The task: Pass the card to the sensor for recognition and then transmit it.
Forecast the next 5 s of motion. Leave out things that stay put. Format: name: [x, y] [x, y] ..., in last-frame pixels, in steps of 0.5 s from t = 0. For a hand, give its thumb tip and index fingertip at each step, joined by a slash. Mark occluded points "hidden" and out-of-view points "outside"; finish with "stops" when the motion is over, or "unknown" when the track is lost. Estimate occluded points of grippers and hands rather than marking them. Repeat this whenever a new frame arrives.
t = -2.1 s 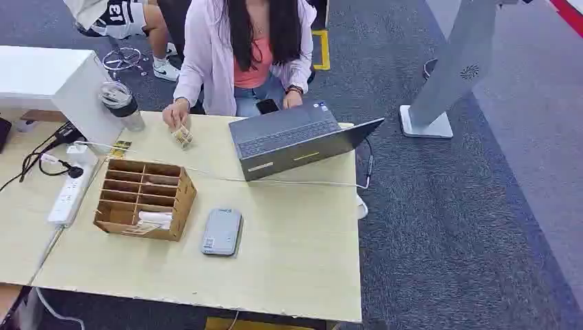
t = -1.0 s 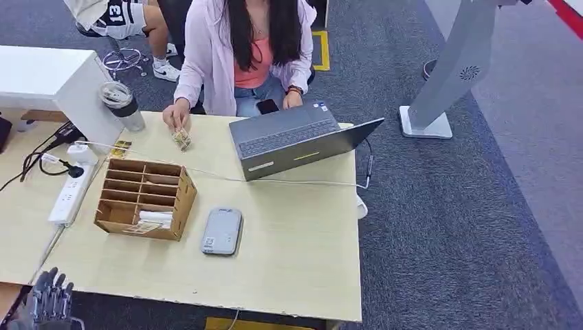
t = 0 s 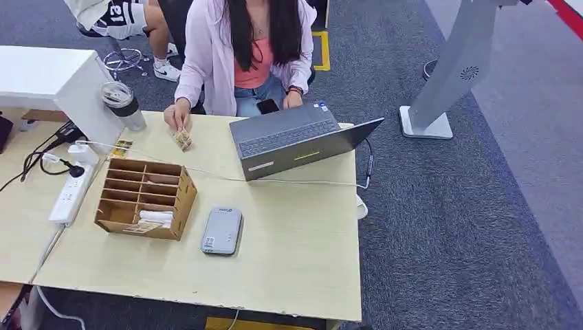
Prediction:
pale printed card: [182, 139] [183, 138] [185, 137] [159, 73] [178, 98] [178, 126] [165, 129] [171, 132] stops
robot hand: outside outside [18, 242]/[0, 214] [138, 144]/[116, 88] [170, 146]/[153, 92] [174, 149]/[159, 96] [175, 149]/[159, 97] [174, 149]/[158, 97] [173, 150]/[157, 97] [171, 151]/[153, 96] [168, 154]/[145, 93]
human hand on the left: [187, 125]/[180, 130] [187, 125]/[181, 130] [189, 123]/[182, 129] [163, 67]/[156, 69] [186, 88]/[179, 91] [186, 112]/[178, 115] [168, 118]/[158, 119] [170, 120]/[162, 121] stops

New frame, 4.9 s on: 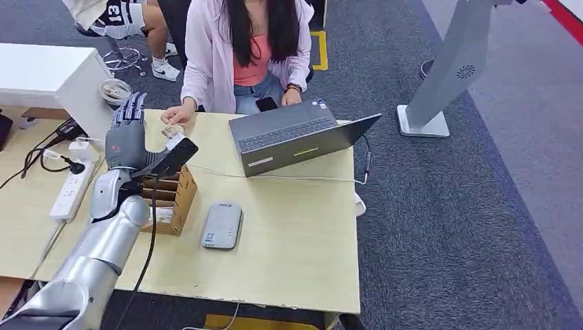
pale printed card: [173, 133] [172, 133] [174, 97] [166, 119] [163, 128] [164, 129] [164, 130] [163, 129] [190, 150] [225, 176] [238, 194]
robot hand: [169, 153]/[146, 93] [167, 156]/[144, 95] [167, 157]/[143, 97] [167, 157]/[143, 97] [165, 150]/[147, 104] [163, 140]/[154, 115] [161, 131]/[159, 125] [161, 131]/[159, 124] [189, 152]/[187, 144] [224, 178]/[222, 168] [239, 196]/[238, 186]
human hand on the left: [172, 121]/[164, 122] [172, 121]/[164, 122] [177, 90]/[170, 96] [175, 107]/[168, 110] [176, 116]/[169, 119] [181, 122]/[173, 123] [183, 127]/[176, 128] [181, 133]/[173, 134] [181, 135]/[173, 137] stops

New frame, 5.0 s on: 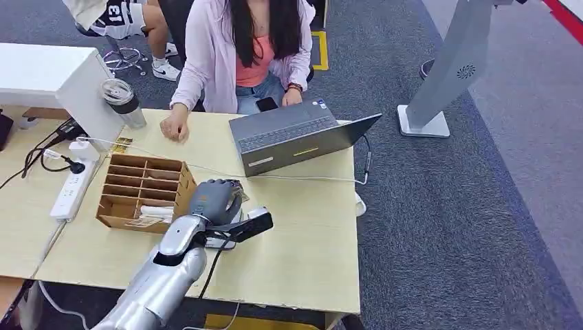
pale printed card: [238, 194] [237, 201] [230, 210] [227, 211] [227, 212] [203, 145] [185, 110] [181, 108] [184, 114] [180, 132] [180, 136]
robot hand: [239, 196]/[238, 186] [239, 204]/[239, 194] [230, 213]/[230, 203] [227, 215]/[228, 205] [227, 215]/[228, 205] [203, 148]/[202, 139] [184, 112]/[180, 102] [180, 110]/[176, 100] [186, 126]/[176, 83] [198, 162]/[184, 105] [190, 193]/[179, 137]
human hand on the left: [183, 137]/[176, 139] [183, 137]/[176, 139] [183, 137]/[176, 139] [183, 137]/[176, 139] [183, 137]/[176, 139] [190, 125]/[181, 128] [187, 111]/[183, 124] [185, 108]/[184, 125] [185, 111]/[186, 123] [186, 127]/[180, 131] [187, 127]/[180, 129]

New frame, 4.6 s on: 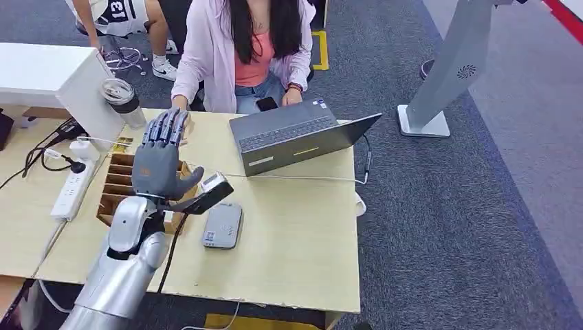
robot hand: [200, 170]/[186, 111] [187, 199]/[177, 143] [174, 228]/[169, 175] [164, 223]/[156, 170] [160, 222]/[150, 170] [161, 224]/[153, 173] [165, 228]/[158, 177] [166, 230]/[159, 179] [165, 229]/[158, 178] [163, 228]/[156, 177] [158, 227]/[148, 176]
background person's hand: [105, 55]/[101, 62] [108, 52]/[105, 60] [111, 50]/[108, 57] [114, 51]/[110, 58] stops

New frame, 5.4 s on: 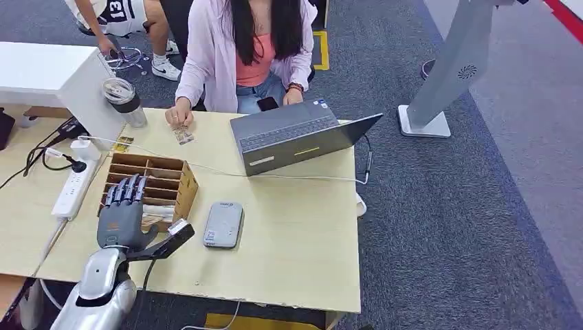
yellow printed card: [142, 222] [142, 222] [143, 222] [145, 220] [151, 209] [152, 209] [143, 186] [169, 193] [162, 318] hidden hidden
robot hand: [156, 226]/[145, 176] [155, 225]/[143, 175] [154, 224]/[143, 176] [151, 218]/[144, 183] [147, 211]/[147, 200] [150, 211]/[149, 200] [152, 177]/[147, 170] [148, 128]/[138, 118] [139, 100]/[132, 94] [152, 78]/[140, 70] [185, 137]/[162, 93]
human hand on the left: [188, 122]/[181, 124] [188, 122]/[181, 124] [188, 122]/[181, 124] [188, 122]/[181, 124] [188, 122]/[181, 124] [188, 122]/[181, 124] [188, 122]/[181, 123] [193, 109]/[189, 118] [176, 122]/[167, 125] [185, 127]/[176, 130] [148, 159]/[139, 166]

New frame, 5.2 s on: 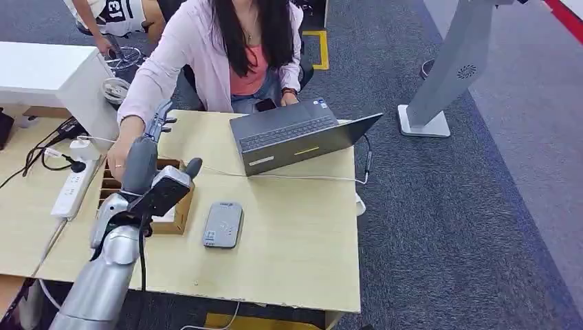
pale printed card: hidden hidden [142, 222] [141, 222] [141, 222] [141, 222] [141, 222] [141, 222] [141, 222] [147, 219] [156, 214]
robot hand: [198, 160]/[171, 102] [200, 227]/[172, 160] [184, 265]/[152, 205] [172, 266]/[140, 213] [164, 255]/[134, 205] [156, 244]/[131, 195] [150, 234]/[128, 186] [151, 230]/[130, 182] [153, 228]/[132, 181] [153, 224]/[142, 194] [154, 220]/[155, 211]
human hand on the left: [133, 171]/[125, 181] [146, 206]/[136, 216] [147, 212]/[139, 224] [170, 118]/[163, 127] [182, 105]/[175, 112] [190, 119]/[183, 123] [196, 130]/[189, 132] stops

